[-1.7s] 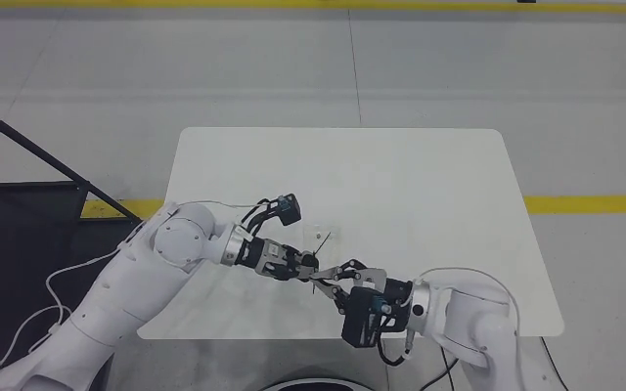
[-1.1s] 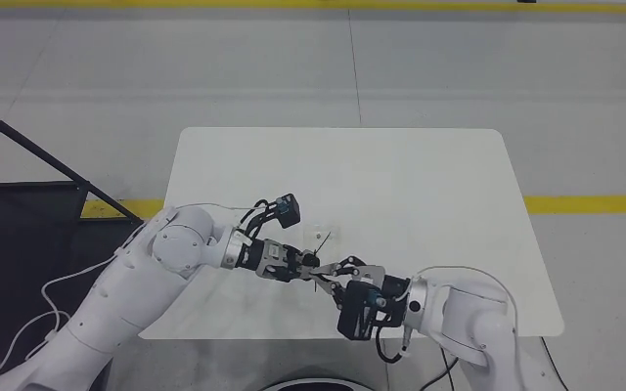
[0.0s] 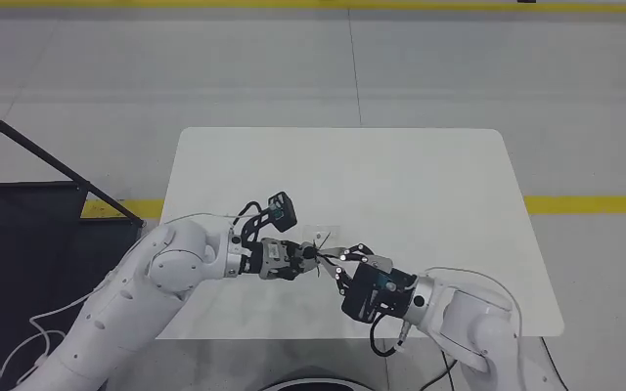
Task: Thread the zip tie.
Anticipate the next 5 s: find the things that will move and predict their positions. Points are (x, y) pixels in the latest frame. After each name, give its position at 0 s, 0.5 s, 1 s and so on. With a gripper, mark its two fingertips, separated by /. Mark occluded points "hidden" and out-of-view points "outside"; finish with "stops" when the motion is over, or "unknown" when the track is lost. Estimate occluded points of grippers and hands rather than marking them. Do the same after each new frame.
black zip tie: (317, 257) (311, 242) (306, 230) (308, 230) (311, 233) (312, 235) (307, 240) (314, 250) (311, 264) (307, 270) (306, 271)
robot's left gripper: (322, 261)/(322, 261) (320, 247)/(320, 247) (315, 228)/(315, 229) (317, 230)/(318, 231) (319, 232)/(320, 233) (320, 234)/(320, 234) (306, 222)/(322, 256) (283, 232)/(283, 273) (280, 229)/(263, 265) (292, 236)/(268, 254) (305, 247)/(292, 249)
robot's right gripper: (315, 256)/(315, 255) (309, 287)/(327, 237) (331, 291)/(355, 226) (321, 276)/(337, 228) (313, 264)/(320, 240) (316, 251)/(316, 250) (320, 247)/(321, 246) (327, 261)/(327, 260) (319, 276)/(319, 276) (314, 285)/(314, 285) (315, 288)/(315, 287)

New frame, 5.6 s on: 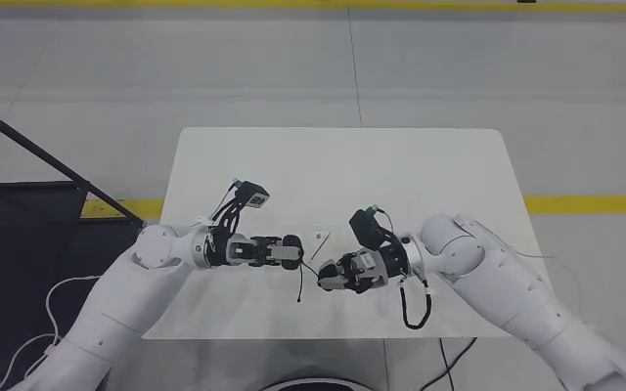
black zip tie: (305, 272) (307, 274) (307, 269) (307, 265) (308, 262) (312, 258) (317, 246) (317, 246) (318, 246) (314, 251) (303, 262)
robot's left gripper: (306, 252)/(300, 253) (305, 253)/(302, 253) (303, 252)/(303, 252) (299, 244)/(299, 244) (300, 244)/(300, 244) (301, 247)/(301, 247) (302, 248)/(301, 247) (302, 248)/(301, 247) (305, 249)/(291, 246) (302, 249)/(281, 246) (299, 243)/(266, 232)
robot's right gripper: (318, 285)/(318, 284) (318, 286)/(318, 285) (318, 286)/(318, 285) (318, 293)/(318, 293) (323, 290)/(323, 290) (329, 291)/(329, 290) (330, 291)/(330, 290) (331, 291)/(330, 290) (337, 304)/(324, 278) (330, 290)/(330, 289) (311, 315)/(310, 314)

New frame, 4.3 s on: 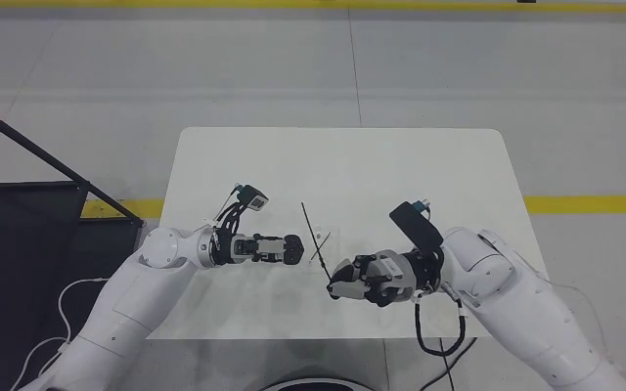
black zip tie: (318, 246) (307, 257) (297, 268) (294, 269) (297, 262) (300, 258) (303, 262) (307, 259) (313, 249) (319, 252) (328, 250)
robot's left gripper: (302, 249)/(281, 246) (303, 246)/(281, 242) (297, 251)/(258, 234) (298, 256)/(283, 248) (292, 253)/(292, 253) (291, 250)/(291, 249) (294, 253)/(294, 252) (298, 254)/(261, 241) (268, 244)/(221, 235) (269, 244)/(222, 235) (248, 232)/(184, 220)
robot's right gripper: (329, 290)/(328, 289) (317, 307)/(316, 307) (311, 309)/(311, 309) (314, 299)/(314, 299) (318, 295)/(318, 295) (328, 283)/(328, 283) (331, 285)/(331, 285) (328, 289)/(328, 288) (333, 273)/(333, 272) (332, 272)/(332, 272) (351, 276)/(351, 276)

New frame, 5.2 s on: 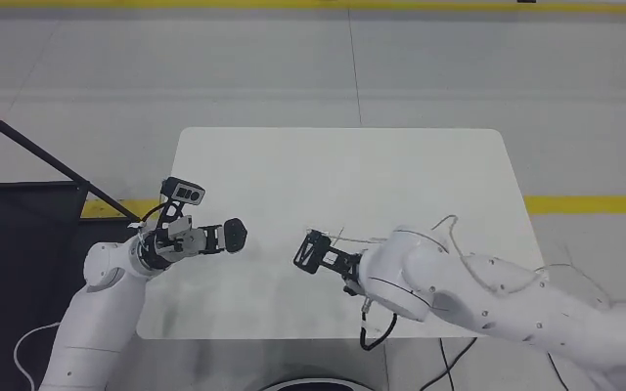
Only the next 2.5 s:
robot's left gripper: (248, 232)/(184, 220) (248, 232)/(184, 220) (248, 232)/(184, 220) (248, 232)/(184, 220) (253, 227)/(198, 215) (253, 227)/(198, 215)
robot's right gripper: (347, 274)/(347, 273) (330, 265)/(330, 265) (325, 269)/(330, 259) (321, 271)/(335, 249) (324, 249)/(380, 210) (383, 223)/(447, 197)

